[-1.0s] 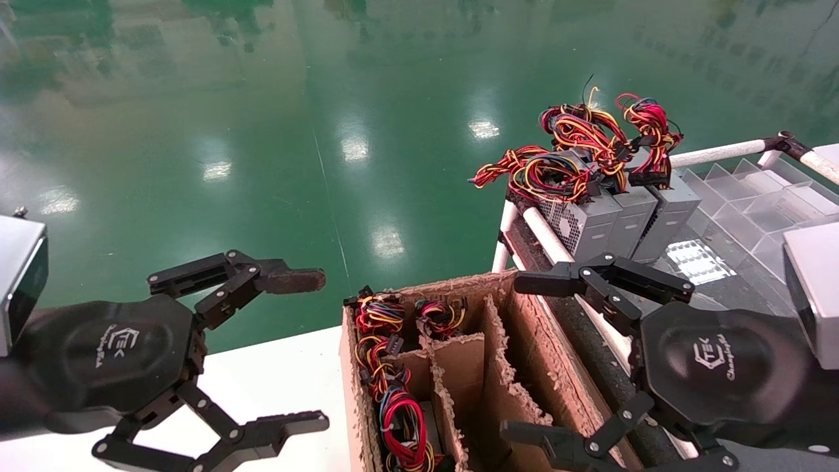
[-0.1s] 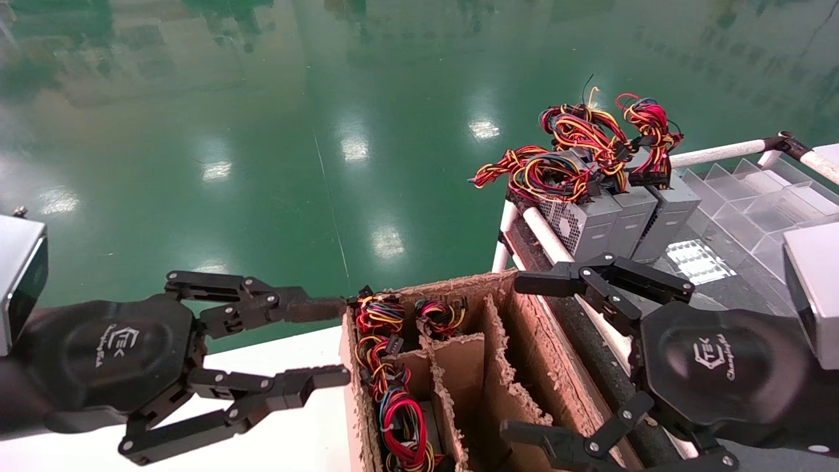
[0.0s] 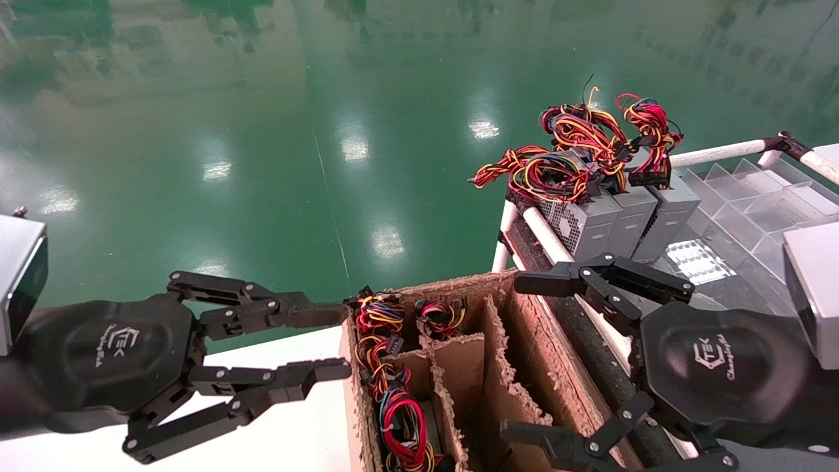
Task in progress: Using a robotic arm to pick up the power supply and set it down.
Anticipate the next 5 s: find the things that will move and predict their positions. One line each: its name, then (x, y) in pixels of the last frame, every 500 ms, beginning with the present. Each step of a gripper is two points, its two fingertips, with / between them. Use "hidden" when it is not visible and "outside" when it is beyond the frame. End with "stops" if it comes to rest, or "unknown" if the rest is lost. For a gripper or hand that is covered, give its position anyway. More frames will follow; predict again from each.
gray power supply with colored cables: (410, 446) (410, 446) (410, 446) (410, 446) (410, 446) (410, 446) (408, 446) (407, 448) (421, 435) (468, 366) (590, 251)
robot's left gripper: (342, 379)/(343, 307) (348, 350)/(348, 331) (349, 347)/(349, 334) (346, 367)/(346, 316) (332, 401)/(334, 291) (320, 421)/(324, 279) stops
robot's right gripper: (506, 428)/(513, 310) (506, 428)/(513, 310) (507, 419)/(515, 305) (479, 444)/(489, 351) outside/(450, 415) outside/(418, 416) outside/(400, 425) (394, 451)/(397, 435) (402, 400)/(404, 394) (462, 258)/(463, 253) (611, 118)/(614, 114)

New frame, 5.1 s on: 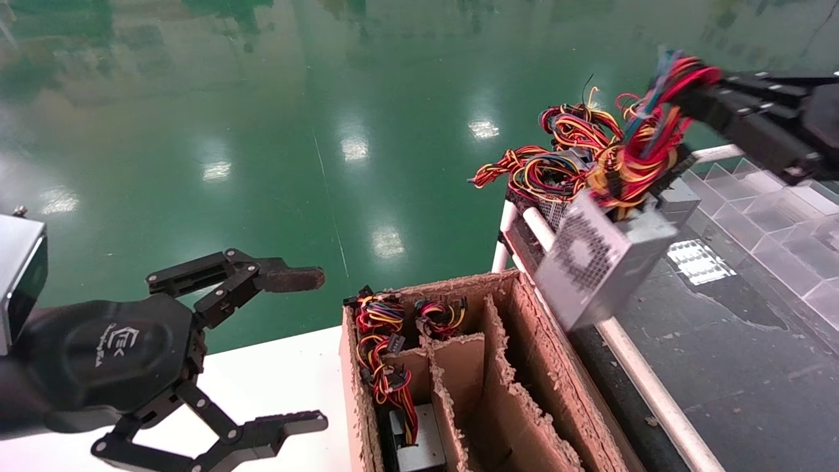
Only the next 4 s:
gray power supply with colored cables: (615, 228) (717, 244) (670, 279) (642, 256) (619, 240) (618, 245) stops
robot's right gripper: (643, 107)/(645, 104) (742, 131)/(744, 128) (695, 172)/(698, 169) (641, 156)/(644, 154) (621, 151)/(623, 148) (625, 164)/(631, 157) (638, 156)/(658, 135) (631, 134)/(655, 100) (611, 173)/(636, 125)

